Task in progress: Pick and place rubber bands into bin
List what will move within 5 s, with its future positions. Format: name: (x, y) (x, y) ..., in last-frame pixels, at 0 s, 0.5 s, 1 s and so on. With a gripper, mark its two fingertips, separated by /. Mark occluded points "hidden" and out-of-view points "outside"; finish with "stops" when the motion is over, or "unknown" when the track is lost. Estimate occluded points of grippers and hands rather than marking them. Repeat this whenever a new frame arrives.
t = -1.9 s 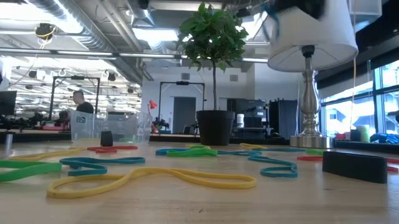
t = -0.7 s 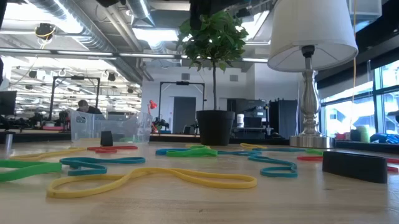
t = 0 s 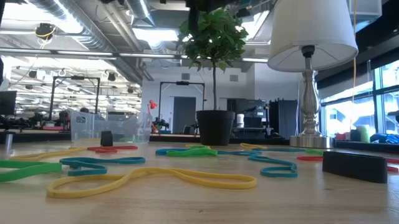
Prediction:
blue rubber band: (196, 19) (181, 31) (129, 58) (109, 101) (95, 127) (94, 134) stops
robot's left gripper: outside (181, 32)/(181, 32) (131, 58)/(131, 58) (112, 103)/(112, 103) (98, 128)/(99, 127) (104, 120)/(109, 119) (122, 87)/(123, 86) (145, 57)/(145, 57) (132, 61)/(132, 61) (90, 89)/(90, 89) (79, 117)/(79, 117)
robot's right gripper: outside outside (227, 32)/(231, 38) (231, 76)/(236, 80) (229, 78)/(235, 82) (228, 80)/(234, 84) (275, 102)/(276, 103) (287, 97)/(287, 97) (273, 85)/(273, 86) (310, 107)/(310, 107) (344, 106)/(344, 106)

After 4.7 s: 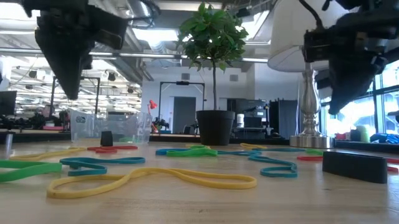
yellow rubber band: (47, 154) (47, 154) (47, 154) (63, 138) (90, 112) (112, 80) (122, 93) (129, 121) (129, 129) (127, 137) (127, 137)
robot's left gripper: (73, 100)/(73, 100) (57, 133)/(61, 132) (23, 161)/(35, 162) (27, 151)/(27, 151) (92, 67)/(92, 67) (113, 51)/(113, 51) (124, 72)/(124, 72) (130, 106)/(130, 106) (128, 108)/(131, 109) (136, 70)/(138, 69) (159, 37)/(159, 37)
robot's right gripper: (331, 113)/(331, 113) (345, 98)/(345, 98) (346, 95)/(346, 95) (346, 95)/(346, 95) (346, 95)/(346, 95) (342, 94)/(342, 94) (320, 94)/(320, 94) (312, 94)/(312, 95) (311, 94)/(311, 94) (311, 94)/(311, 94) (346, 94)/(346, 94)

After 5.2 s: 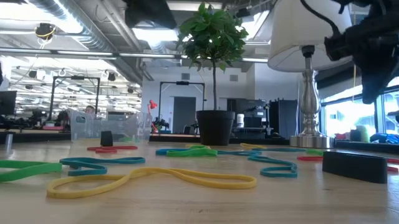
red rubber band: (390, 161) (390, 161) (390, 161) (345, 107) (286, 54) (218, 24) (204, 14) (201, 11) (160, 31) (135, 78) (119, 105)
robot's left gripper: (175, 28)/(175, 28) (181, 23)/(181, 23) (183, 20)/(183, 20) (185, 21)/(186, 21) (200, 6)/outside outside outside outside (169, 19)/(169, 19) (142, 66)/(142, 66) (119, 109)/(119, 109)
robot's right gripper: (368, 105)/(368, 105) (388, 150)/(390, 151) (394, 170)/(394, 169) (361, 131)/(361, 131) (282, 28)/(282, 28) outside outside outside outside (234, 49)/(238, 52) (246, 62)/(251, 66)

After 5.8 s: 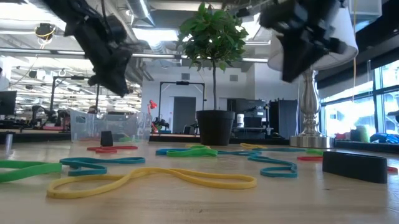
blue rubber band: (280, 149) (280, 149) (280, 149) (278, 116) (258, 80) (202, 43) (209, 44) (205, 43) (184, 46) (148, 77) (127, 106)
yellow rubber band: (252, 146) (252, 146) (252, 146) (259, 140) (268, 138) (280, 147) stops
green rubber band: (320, 152) (320, 152) (320, 152) (315, 152) (312, 152) stops
robot's left gripper: (125, 95)/(128, 93) (134, 63)/(136, 59) (143, 46)/(143, 40) (159, 20)/(159, 15) (195, 7)/(196, 1) (242, 3)/outside (261, 6)/outside outside (210, 19)/(210, 18) (146, 59)/(146, 59) (120, 104)/(120, 104)
robot's right gripper: (284, 83)/(289, 84) (301, 129)/(307, 128) (304, 155)/(309, 155) (293, 132)/(294, 132) (266, 39)/(266, 39) outside outside outside outside/(255, 0) (249, 18)/(253, 26) (241, 43)/(248, 50)

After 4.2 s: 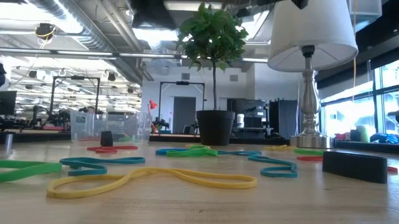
blue rubber band: (171, 49) (132, 96) (124, 113) (117, 129) (116, 134) stops
yellow rubber band: (152, 182) (152, 182) (152, 182) (152, 182) (152, 182) (152, 182) (152, 182) (152, 182) (154, 179) (167, 120) (158, 68)
robot's left gripper: (173, 30)/(173, 30) (133, 84)/(133, 84) (117, 113)/(118, 113) (120, 110)/(126, 108) (146, 74)/(148, 72) (169, 52)/(167, 49) (184, 98)/(174, 94) (188, 151)/(162, 153) (167, 181)/(164, 181) (183, 96)/(183, 96) (155, 54)/(155, 54)
robot's right gripper: outside/(257, 5) (244, 34)/(250, 41) (241, 43)/(248, 50) (283, 70)/(288, 73) (309, 77)/(309, 77) (318, 89)/(318, 89) (321, 93)/(321, 93) (331, 101)/(331, 101) (333, 102)/(333, 103) stops

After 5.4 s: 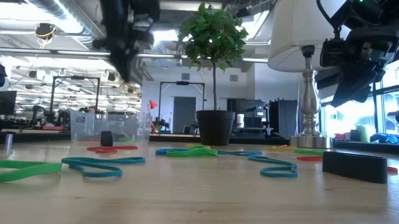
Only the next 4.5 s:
yellow rubber band: (128, 90) (121, 113) (117, 125) (116, 132) (116, 136) stops
robot's left gripper: (126, 85)/(126, 85) (121, 109)/(121, 109) (119, 120)/(119, 121) (119, 104)/(118, 107) (123, 78)/(124, 77) (105, 81)/(107, 81) (34, 110)/(35, 111) outside outside (55, 103)/(55, 102)
robot's right gripper: (332, 105)/(332, 105) (325, 106)/(325, 106) (322, 106)/(322, 106) (322, 106)/(322, 106) (323, 106)/(323, 106) (325, 104)/(325, 105) (328, 104)/(328, 104) stops

